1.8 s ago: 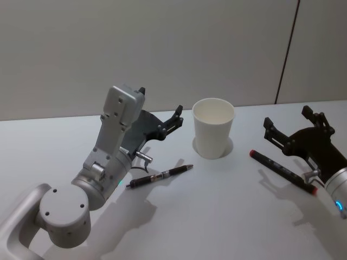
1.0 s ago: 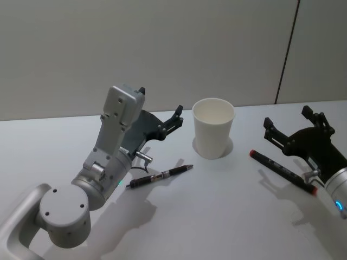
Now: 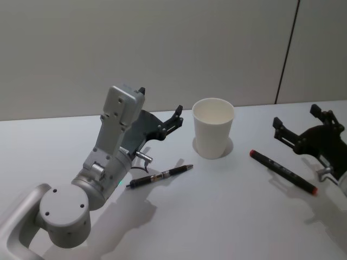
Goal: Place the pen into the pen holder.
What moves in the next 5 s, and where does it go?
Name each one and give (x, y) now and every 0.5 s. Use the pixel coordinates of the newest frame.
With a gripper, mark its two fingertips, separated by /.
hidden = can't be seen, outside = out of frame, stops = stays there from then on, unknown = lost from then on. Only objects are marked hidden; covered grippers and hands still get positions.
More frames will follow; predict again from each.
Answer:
robot's right gripper: (276, 120)/(312, 107) (290, 125)/(327, 112) (299, 135)/(335, 121) (293, 147)/(325, 132) (282, 161)/(312, 145) (278, 168)/(307, 151) (272, 168)/(300, 151) (265, 172)/(292, 155) (263, 173)/(288, 158) (264, 172)/(284, 161) (265, 172)/(282, 162)

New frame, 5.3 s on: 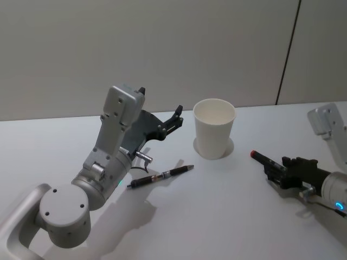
black marker with red ends: (284, 172) (284, 172) (285, 170) (284, 155) (284, 127) (280, 92) (265, 52) (236, 23) (226, 32) (217, 42) (207, 51)
robot's right gripper: (267, 169)/(283, 161) (271, 166)/(282, 161) (274, 164)/(280, 162) (274, 150)/(280, 148) (276, 123)/(282, 121) (274, 85)/(280, 82) (260, 38)/(266, 35) (230, 12)/(237, 9) (215, 17)/(221, 14) (208, 29)/(215, 25) (201, 44)/(207, 40)

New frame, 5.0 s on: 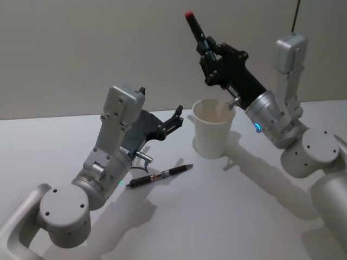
black marker with red ends: (207, 51) (203, 64) (203, 72) (202, 78) (212, 108) (215, 115) stops
robot's right gripper: (201, 44)/(207, 40) (197, 57)/(203, 53) (197, 66)/(203, 63) (196, 72)/(202, 68) (189, 76)/(205, 66) (183, 80)/(211, 63) (198, 71)/(228, 55) (228, 64)/(262, 51) (235, 71)/(270, 59) (251, 93)/(286, 81) (263, 114)/(300, 102)

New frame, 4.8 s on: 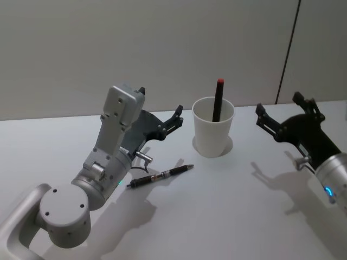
robot's left gripper: (144, 91)/(179, 109) (144, 91)/(179, 109) (144, 91)/(179, 109) (146, 97)/(180, 116) (139, 110)/(171, 131) (141, 126)/(170, 149) (144, 141)/(170, 164) (147, 152)/(171, 175) (149, 160)/(172, 183) (148, 163)/(170, 185) (149, 165)/(170, 187)
robot's right gripper: (259, 107)/(295, 95) (267, 120)/(304, 108) stops

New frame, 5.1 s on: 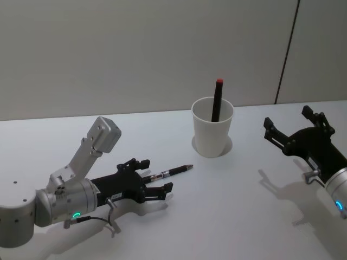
black and silver ballpoint pen: (159, 177) (159, 177) (159, 177) (159, 177) (159, 177) (159, 177) (159, 177) (159, 177) (157, 175) (157, 170) (142, 146)
robot's left gripper: (149, 165)/(170, 187) (150, 164)/(172, 186) (153, 163)/(173, 186) (153, 164)/(173, 186) (152, 165)/(172, 188) (150, 165)/(171, 187) (152, 166)/(169, 185) (155, 170)/(164, 180) (156, 173)/(160, 177) (157, 167)/(160, 171) (145, 145)/(149, 147)

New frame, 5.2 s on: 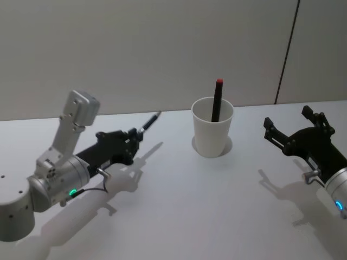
black and silver ballpoint pen: (136, 136) (125, 104) (136, 82) (162, 75) (187, 79) (204, 87) (212, 90) (214, 91) stops
robot's left gripper: (135, 132)/(139, 135) (119, 101)/(124, 103) (133, 79)/(138, 81) (162, 73)/(167, 76) (186, 79)/(191, 82) (203, 86)/(208, 90) (210, 90)/(215, 94) (212, 91)/(217, 95) stops
robot's right gripper: (267, 120)/(304, 109) (267, 120)/(304, 109) (267, 120)/(304, 109) (267, 120)/(304, 109) (267, 120)/(304, 109) (267, 120)/(304, 109) (267, 120)/(304, 109) (264, 119)/(300, 108) (262, 116)/(294, 108) (264, 104)/(290, 103) (265, 85)/(281, 93)

